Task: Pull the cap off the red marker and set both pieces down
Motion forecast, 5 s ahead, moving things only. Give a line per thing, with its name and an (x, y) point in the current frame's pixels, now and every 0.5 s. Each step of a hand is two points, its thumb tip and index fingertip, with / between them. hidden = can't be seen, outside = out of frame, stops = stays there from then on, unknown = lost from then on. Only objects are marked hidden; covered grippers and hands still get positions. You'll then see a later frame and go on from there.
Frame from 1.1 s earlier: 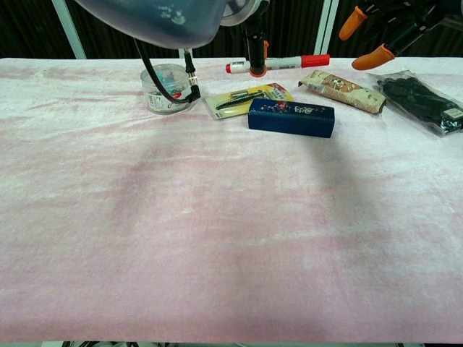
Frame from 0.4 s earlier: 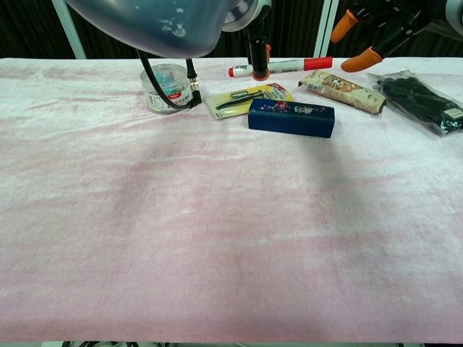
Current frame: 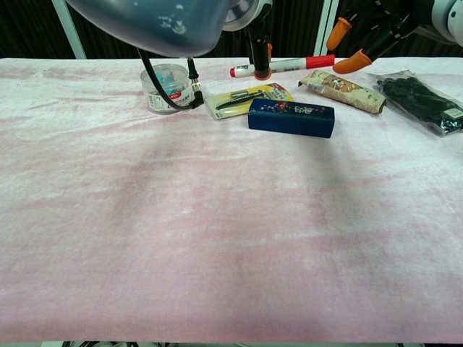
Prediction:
white marker body with red ends: (276, 67) (278, 68) (281, 70) (281, 70) (283, 70) (286, 71) (286, 70) (274, 66) (236, 76) (173, 115) (170, 138)
red marker cap: (320, 61) (321, 62) (325, 63) (325, 65) (327, 64) (330, 63) (339, 63) (361, 62) (382, 78) (384, 114) (344, 148)
left robot hand: (265, 73)/(268, 59) (266, 74)/(269, 61) (270, 76)/(273, 62) (270, 77)/(272, 63) (272, 77)/(274, 63) (274, 78)/(276, 64) (274, 78)/(276, 63) (262, 73)/(265, 59) (223, 82)/(226, 69) (158, 121)/(165, 109) (156, 145)/(163, 132)
right robot hand: (336, 68)/(330, 48) (333, 67)/(332, 51) (336, 68)/(337, 55) (336, 70)/(337, 58) (334, 69)/(335, 58) (337, 68)/(338, 57) (347, 68)/(348, 57) (368, 69)/(370, 58) (390, 84)/(392, 73) (392, 121)/(394, 110) (350, 154)/(352, 144)

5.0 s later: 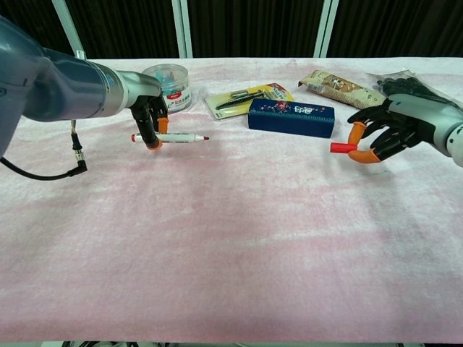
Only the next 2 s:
white marker body with red ends: (170, 138) (173, 150) (174, 156) stops
red marker cap: (344, 148) (339, 163) (339, 174) stops
left robot hand: (156, 145)/(163, 132) (162, 150)/(172, 123) (155, 133)/(174, 82) (109, 73)/(143, 6) outside
right robot hand: (350, 154)/(352, 144) (356, 153)/(356, 123) (371, 141)/(370, 86) outside outside

